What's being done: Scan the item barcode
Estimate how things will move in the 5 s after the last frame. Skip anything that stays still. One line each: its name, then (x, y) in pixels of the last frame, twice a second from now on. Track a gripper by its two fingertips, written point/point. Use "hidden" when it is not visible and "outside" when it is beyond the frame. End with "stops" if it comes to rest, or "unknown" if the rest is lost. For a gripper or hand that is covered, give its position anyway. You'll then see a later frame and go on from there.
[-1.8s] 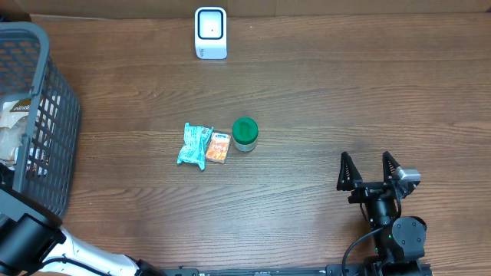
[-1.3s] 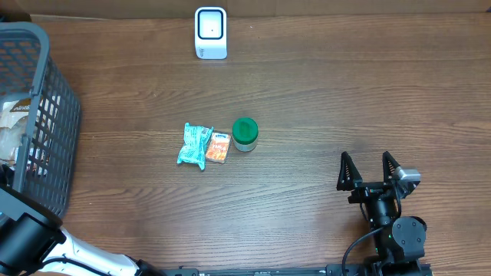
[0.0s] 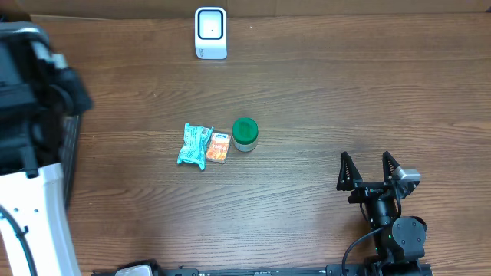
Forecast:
teal wrapped packet: (195, 146) (195, 146) (195, 146) (197, 146) (204, 147) stops
small orange tissue pack: (218, 147) (218, 147) (218, 147) (220, 147) (225, 146) stops
robot's left gripper: (65, 88)/(65, 88) (155, 125)/(155, 125) (172, 141)/(172, 141) (182, 147)/(182, 147) (182, 150)/(196, 148) (176, 118)/(194, 116) (98, 63)/(135, 53) outside outside/(7, 131) outside/(23, 139) outside/(17, 117)

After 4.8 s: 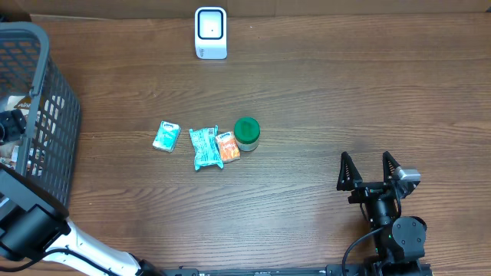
cream and brown snack bag: (15, 132) (15, 134) (15, 136) (15, 138) (15, 131) (12, 93) (9, 55) (105, 68) (197, 84) (276, 110) (288, 126)
robot's left gripper: outside/(24, 125) outside/(24, 123) (18, 131)/(35, 128) (37, 135)/(37, 135) (24, 133)/(24, 133) outside outside (100, 29)/(100, 29) (198, 61)/(199, 61) (280, 95)/(281, 95) (277, 115)/(277, 115)

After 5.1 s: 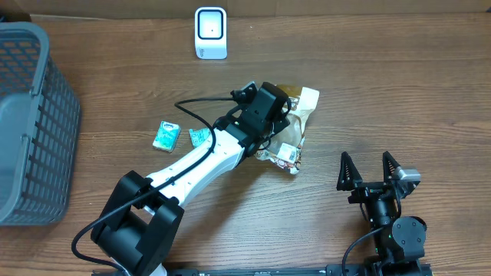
cream and brown snack bag: (288, 128) (279, 136) (263, 140) (274, 138) stops
teal wrapped packet: (206, 148) (206, 148) (188, 153) stops
robot's left gripper: (275, 117)/(275, 117) (267, 125)/(267, 125) (249, 129)/(249, 129) (262, 132)/(286, 117) (248, 127)/(283, 122) (201, 108)/(238, 107) (195, 103)/(233, 104) (195, 98)/(233, 100) (259, 124)/(259, 124) (268, 142)/(269, 142) (264, 145)/(264, 145)
robot's right gripper: (345, 155)/(382, 153) (345, 155)/(382, 153) (345, 155)/(382, 153) (345, 155)/(382, 153) (345, 155)/(382, 153) (334, 159)/(369, 151) (327, 153)/(362, 144) (308, 117)/(341, 121) (312, 121)/(327, 124) (315, 120)/(327, 123) (315, 124)/(327, 127)

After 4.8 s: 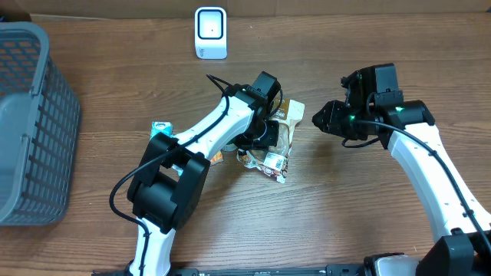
cream and brown snack bag: (272, 140) (269, 140) (267, 140) (277, 141) (303, 123) (310, 119) (310, 119) (308, 122) (302, 132) (296, 142) (293, 143)
robot's left gripper: (266, 147)/(266, 147) (249, 107)/(249, 107) (221, 96)/(221, 96) (217, 98)/(217, 98) (215, 97)/(215, 97) (215, 97)/(215, 97) (215, 97)/(215, 97) (215, 97)/(215, 97) (214, 99)/(214, 99) stops
robot's right gripper: (315, 121)/(327, 124) (311, 126)/(320, 129) (252, 137)/(256, 137) (263, 161)/(267, 163) (298, 145)/(306, 146) (307, 108)/(322, 108) (328, 95)/(343, 97) (310, 102)/(324, 103) (276, 124)/(292, 123) (313, 107)/(332, 110) (309, 151)/(324, 155)

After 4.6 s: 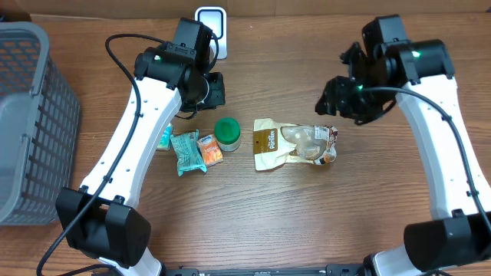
cream and brown snack bag: (295, 144) (292, 143) (289, 141) (284, 136) (285, 133) (290, 119) (292, 117) (292, 117) (292, 122) (292, 128) (292, 133)
robot's left gripper: (213, 100)/(213, 100) (212, 100)/(212, 100) (212, 100)/(212, 100) (212, 100)/(212, 100) (212, 100)/(212, 99) (212, 99)/(212, 99) (256, 89)/(257, 89) (284, 107)/(284, 107) (281, 130)/(281, 130) (281, 151)/(281, 151) (280, 149)/(281, 149)
robot's right gripper: (318, 111)/(339, 114) (306, 163)/(321, 166) (314, 133)/(328, 137) (300, 112)/(313, 114) (303, 146)/(313, 151) (307, 97)/(317, 99) (311, 113)/(320, 116) (336, 110)/(346, 116) (334, 118)/(344, 124) (306, 121)/(325, 125) (299, 139)/(315, 139)

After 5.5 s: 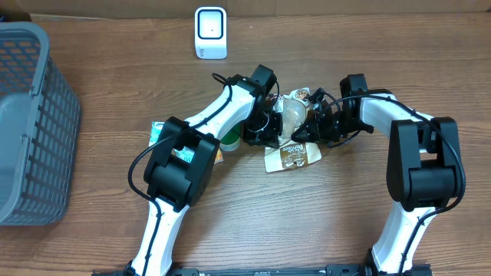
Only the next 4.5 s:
cream and brown snack bag: (290, 130) (287, 129) (288, 106) (274, 113) (277, 94) (263, 20) (254, 15) (239, 21) (226, 25) hidden
robot's left gripper: (278, 146)/(278, 146) (244, 104)/(244, 104) (141, 92)/(142, 91) (102, 104)/(132, 87) stops
robot's right gripper: (293, 139)/(296, 139) (291, 137)/(292, 137) (293, 116)/(293, 116) (276, 129)/(277, 129) (283, 107)/(283, 107) (268, 24)/(268, 24) (253, 16)/(253, 15) (247, 34)/(247, 34) (238, 38)/(238, 37) (248, 32)/(248, 32)

